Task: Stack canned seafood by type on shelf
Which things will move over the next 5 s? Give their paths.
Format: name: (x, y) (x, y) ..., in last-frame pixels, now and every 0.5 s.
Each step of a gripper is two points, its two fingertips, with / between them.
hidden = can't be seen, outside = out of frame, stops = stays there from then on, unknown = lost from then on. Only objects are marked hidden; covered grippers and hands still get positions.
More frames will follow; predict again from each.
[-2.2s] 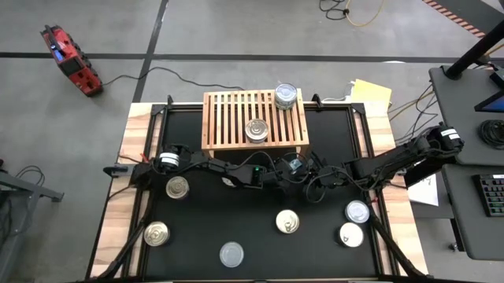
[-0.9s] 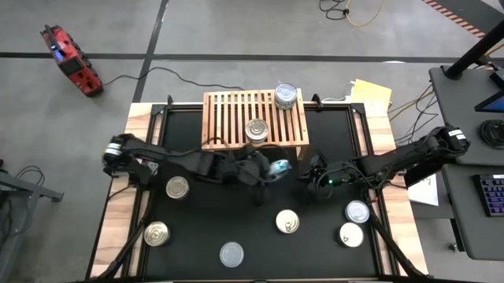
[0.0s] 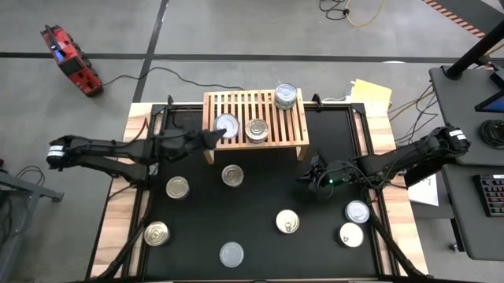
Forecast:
left gripper: (226, 130)/(223, 135) (225, 133)/(221, 138) (224, 134)/(220, 140) (225, 134)/(220, 140) (225, 132)/(221, 140) (223, 130)/(221, 143) stops

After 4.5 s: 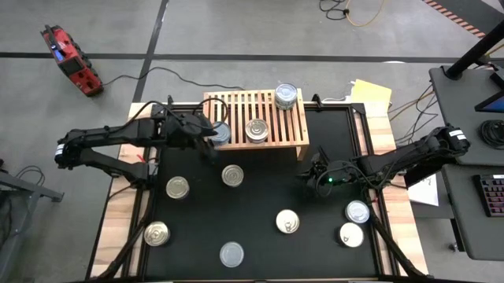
silver can with pale label: (357, 212) (357, 212) (357, 212) (357, 212) (357, 212) (357, 212) (357, 212) (357, 213) (338, 208) (304, 200) (294, 198)
left gripper: (219, 132)/(217, 145) (223, 131)/(221, 145) (227, 129)/(224, 144) (230, 127)/(227, 143) (234, 129)/(230, 144) (240, 138)/(234, 150) (246, 147)/(238, 155) (250, 153)/(240, 159) (252, 154)/(242, 161) (256, 165)/(249, 171) (262, 180)/(258, 186)
right gripper: (295, 176)/(301, 173) (295, 176)/(301, 173) (295, 177)/(301, 173) (295, 180)/(301, 176) (301, 186)/(307, 181) (316, 198)/(324, 191) (331, 211)/(340, 201) (340, 220)/(349, 209) (325, 218)/(333, 206) (302, 210)/(308, 197) (298, 202)/(303, 191)

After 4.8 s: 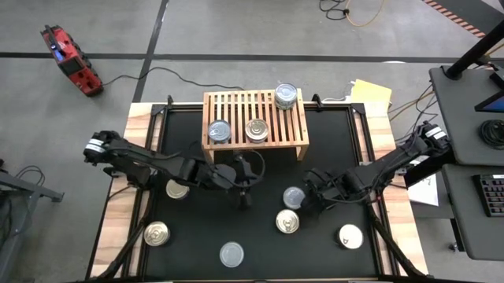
left gripper: (258, 178)/(254, 183) (269, 184)/(265, 191) (279, 191)/(276, 200) (283, 186)/(278, 198) (287, 186)/(280, 201) stops
right gripper: (300, 208)/(305, 194) (295, 195)/(301, 185) (291, 182)/(297, 176) (300, 177)/(305, 172) (302, 179)/(308, 175) (302, 186)/(307, 179) (302, 188)/(307, 180) (302, 188)/(307, 180) (303, 190)/(307, 181) (304, 193)/(308, 183) (304, 198)/(308, 186)

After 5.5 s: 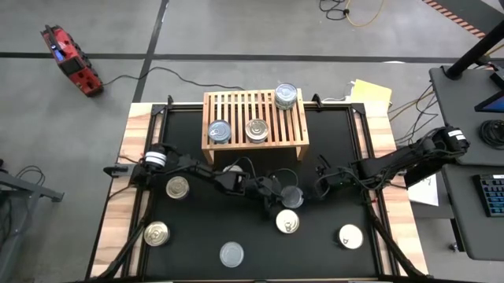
silver can with pale label: (291, 197) (286, 198) (291, 196) (291, 195) (292, 195) (296, 191) (302, 187) (307, 182) (294, 141) (285, 100) (295, 78)
left gripper: (287, 193)/(282, 204) (283, 197)/(278, 207) (287, 194)/(281, 206) (289, 194)/(284, 206) (292, 193)/(286, 205) (287, 189)/(282, 200) (280, 184)/(276, 194) (273, 178)/(270, 188) (255, 169)/(249, 174) (251, 170)/(244, 174) (250, 163)/(243, 167)
right gripper: (303, 198)/(307, 186) (302, 199)/(306, 187) (298, 198)/(302, 186) (294, 200)/(298, 188) (291, 201)/(294, 189) (294, 196)/(298, 189) (300, 189)/(304, 188) (306, 182)/(310, 188) (293, 140)/(298, 145) (284, 96)/(289, 102) (295, 75)/(299, 82)

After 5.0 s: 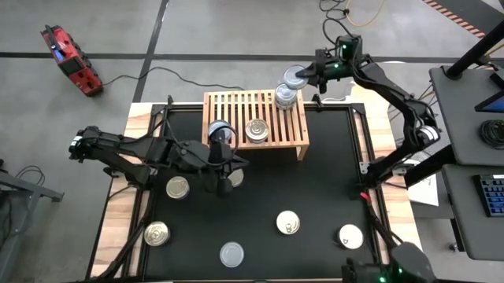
silver can with pale label: (295, 78) (293, 81) (290, 84) (289, 85) (288, 87) stops
left gripper: (250, 163)/(243, 167) (247, 149)/(239, 156) stops
right gripper: (295, 75)/(299, 82) (292, 78)/(297, 85) (289, 80)/(295, 88) (288, 81)/(293, 89) (286, 82)/(292, 90) (285, 83)/(291, 91) (283, 84)/(290, 92) (283, 83)/(290, 92) (286, 83)/(292, 92) (289, 81)/(295, 90) (294, 78)/(298, 86)

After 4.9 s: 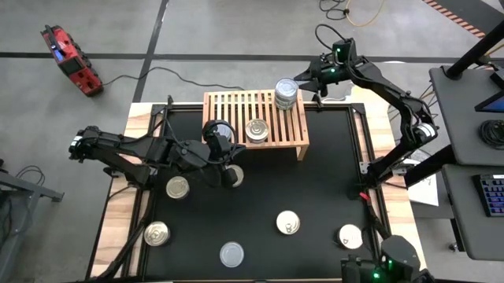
gold-lidded can: (232, 176) (232, 176) (232, 176) (232, 176) (232, 176) (232, 176) (232, 176) (233, 176) (238, 179) (246, 190) (248, 192)
left gripper: (246, 147)/(239, 155) (246, 149)/(239, 156) (234, 174)/(228, 177) (216, 174)/(211, 182) (233, 175)/(226, 182) (230, 175)/(223, 184) (228, 175)/(221, 185) (230, 176)/(223, 185) (240, 183)/(233, 189) (246, 192)/(239, 197) (246, 191)/(239, 198)
right gripper: (293, 79)/(298, 87) (298, 76)/(302, 83) (306, 109)/(310, 113) (303, 141)/(308, 144) (298, 156)/(303, 158) (291, 161)/(298, 164) (288, 165)/(295, 167) (289, 163)/(296, 166) (289, 164)/(296, 167) (288, 173)/(295, 175) (278, 190)/(283, 191)

